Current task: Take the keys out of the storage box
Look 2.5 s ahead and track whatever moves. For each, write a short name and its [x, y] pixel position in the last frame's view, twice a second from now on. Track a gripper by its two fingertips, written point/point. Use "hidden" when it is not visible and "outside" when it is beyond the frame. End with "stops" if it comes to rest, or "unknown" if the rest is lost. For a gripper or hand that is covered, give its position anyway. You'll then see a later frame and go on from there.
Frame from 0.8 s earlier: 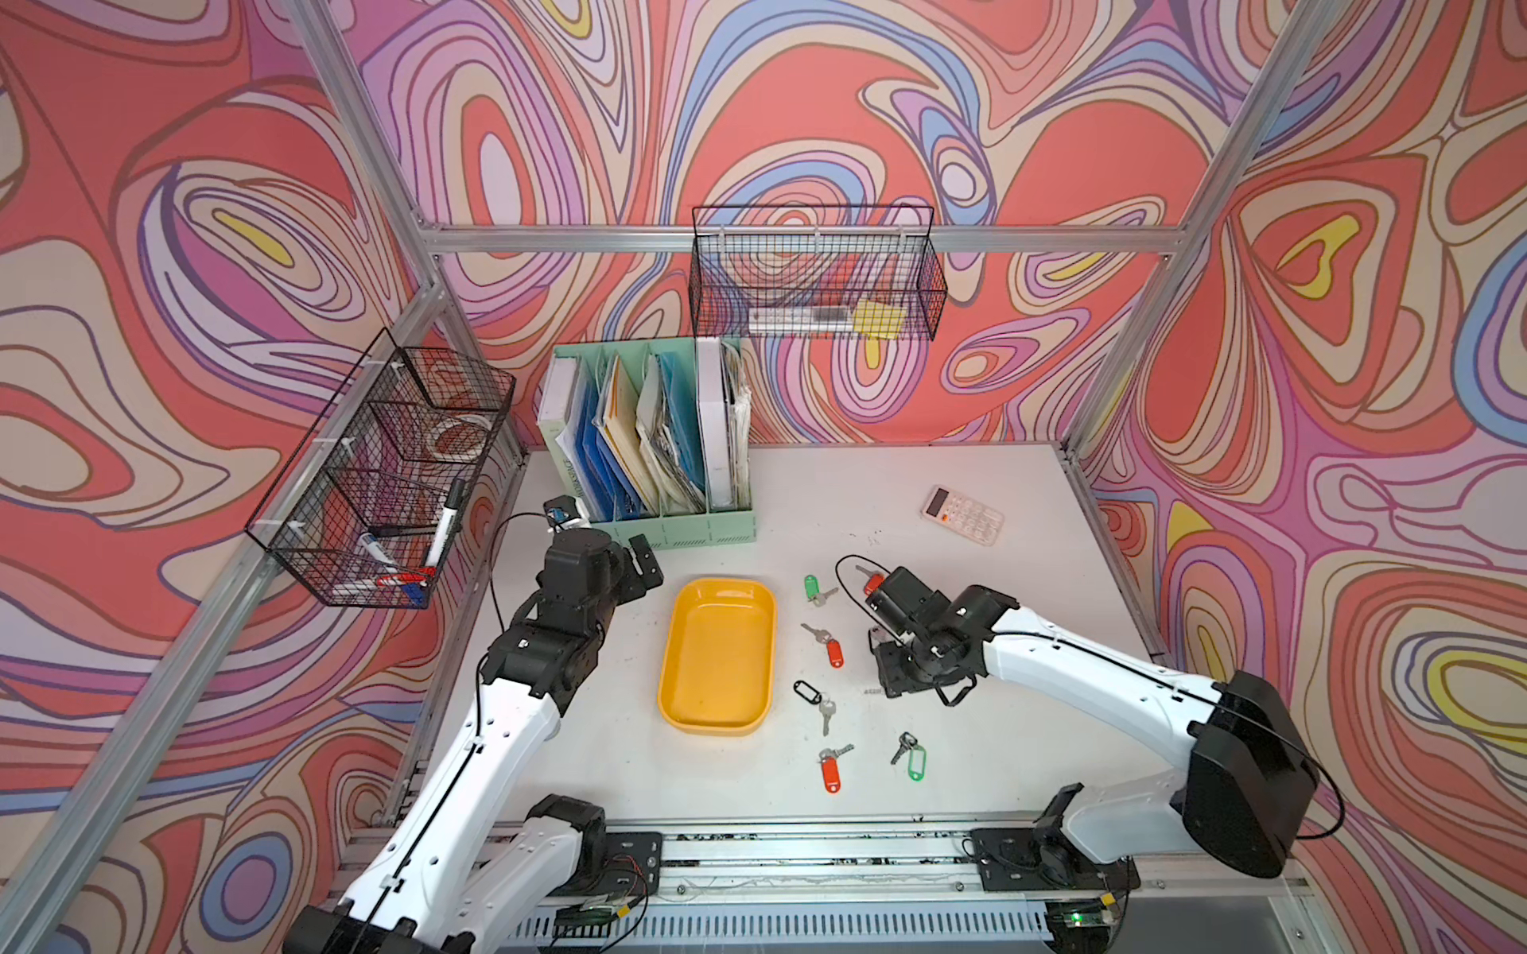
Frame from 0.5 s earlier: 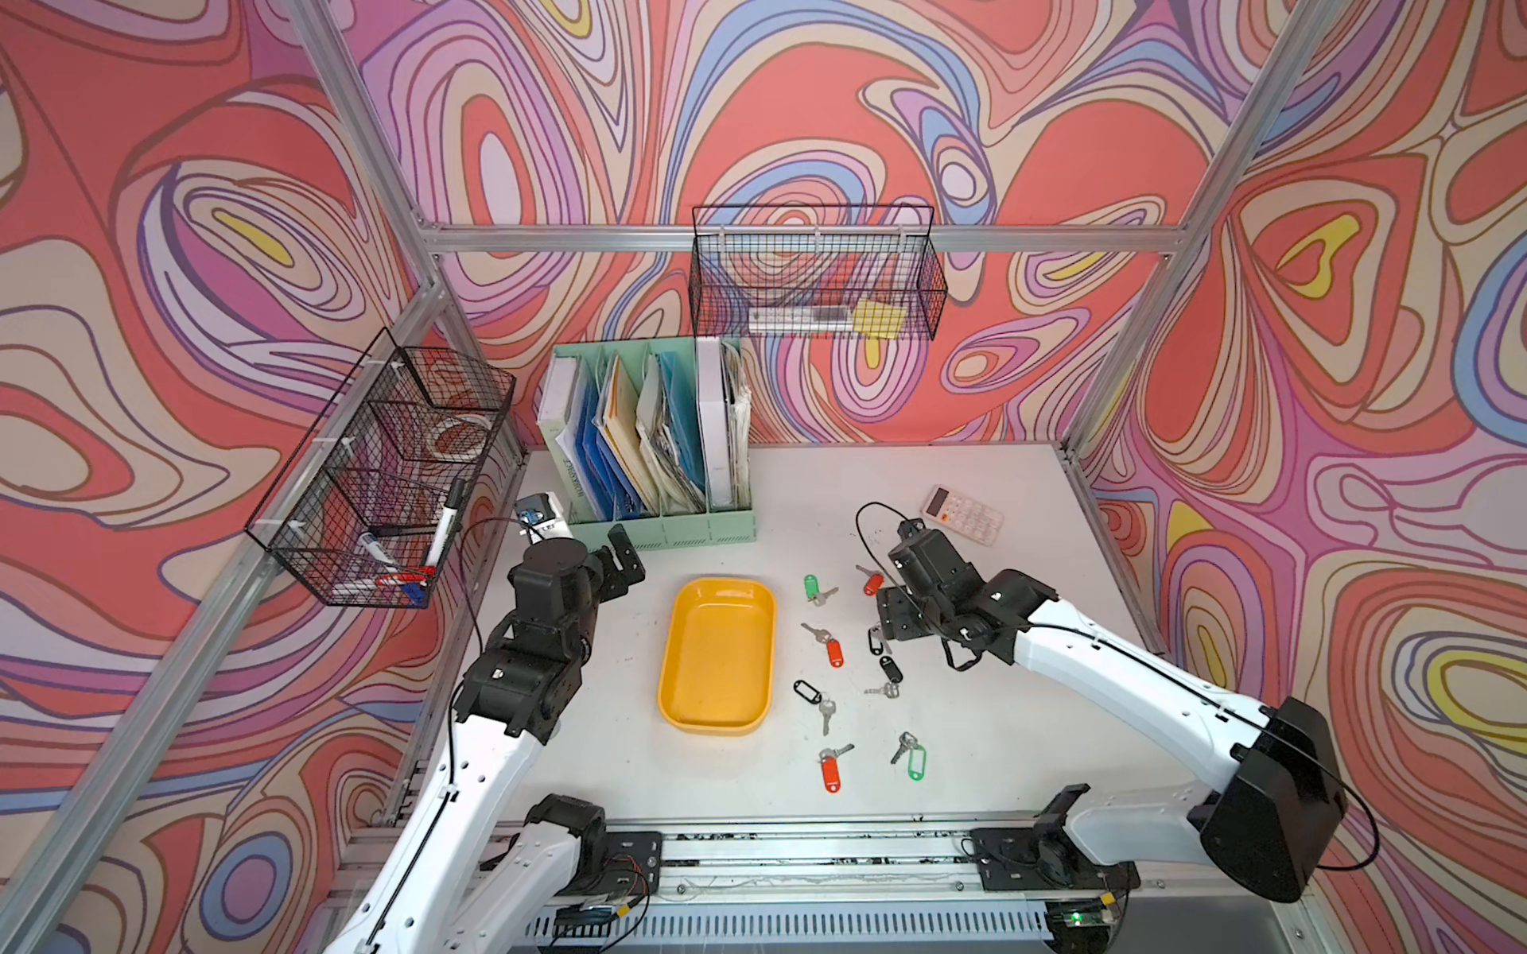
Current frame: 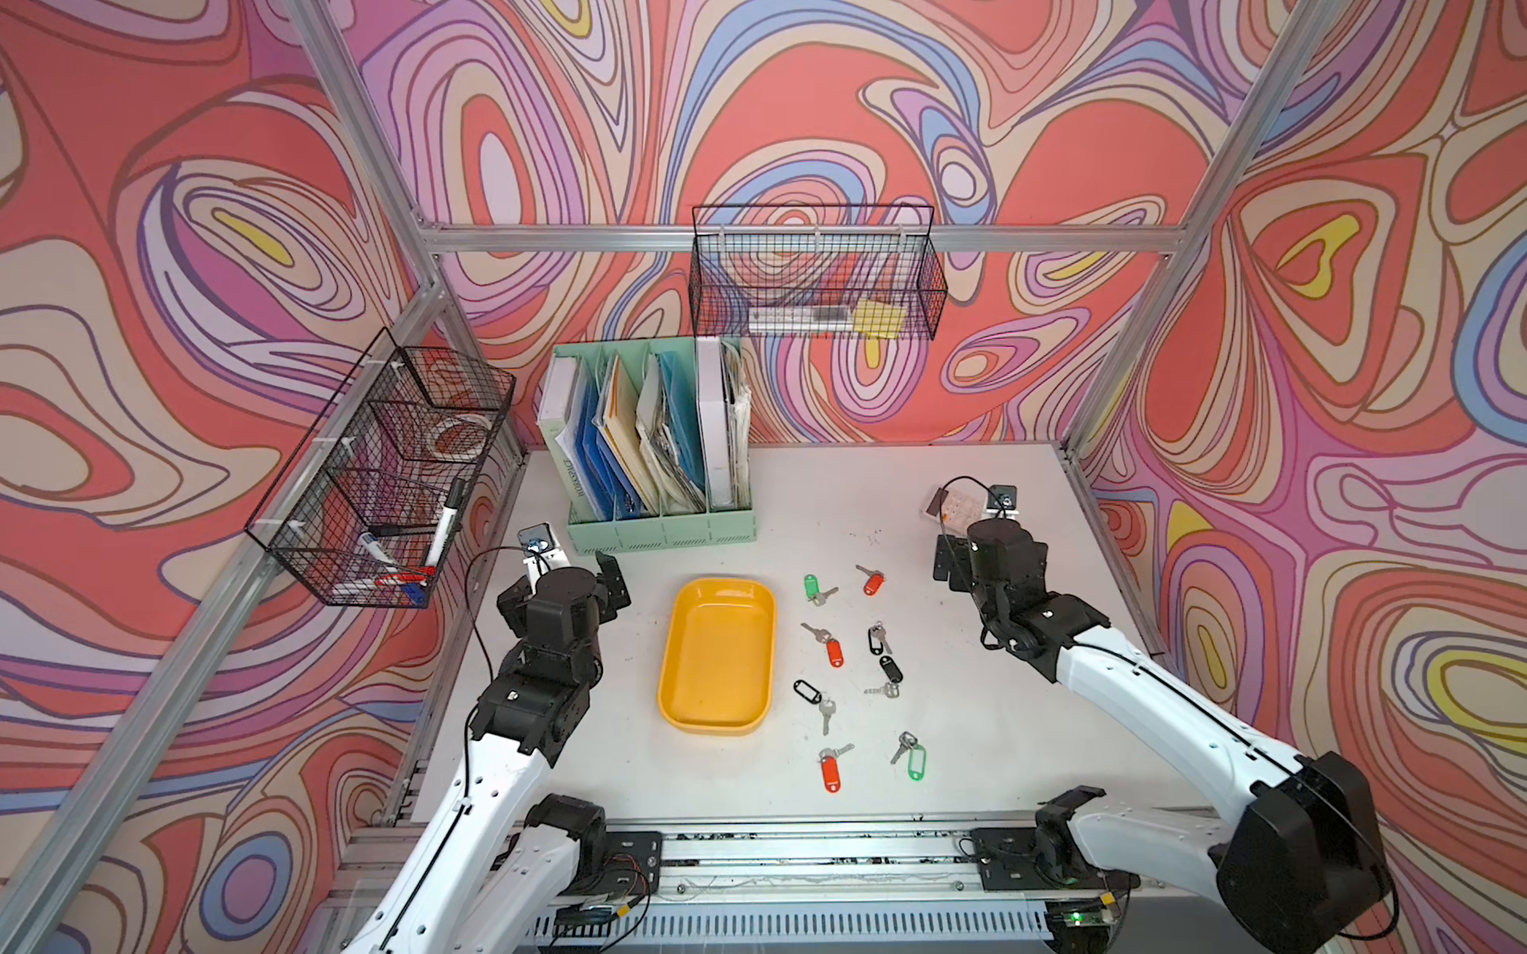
left gripper: [508, 589]/[604, 556] [525, 611]/[620, 594] [546, 611]/[635, 601] [564, 601]/[642, 596] [570, 582]/[644, 576] [563, 572]/[635, 563]
right gripper: [942, 537]/[1035, 541] [962, 563]/[1045, 570] [972, 555]/[1050, 569] stops

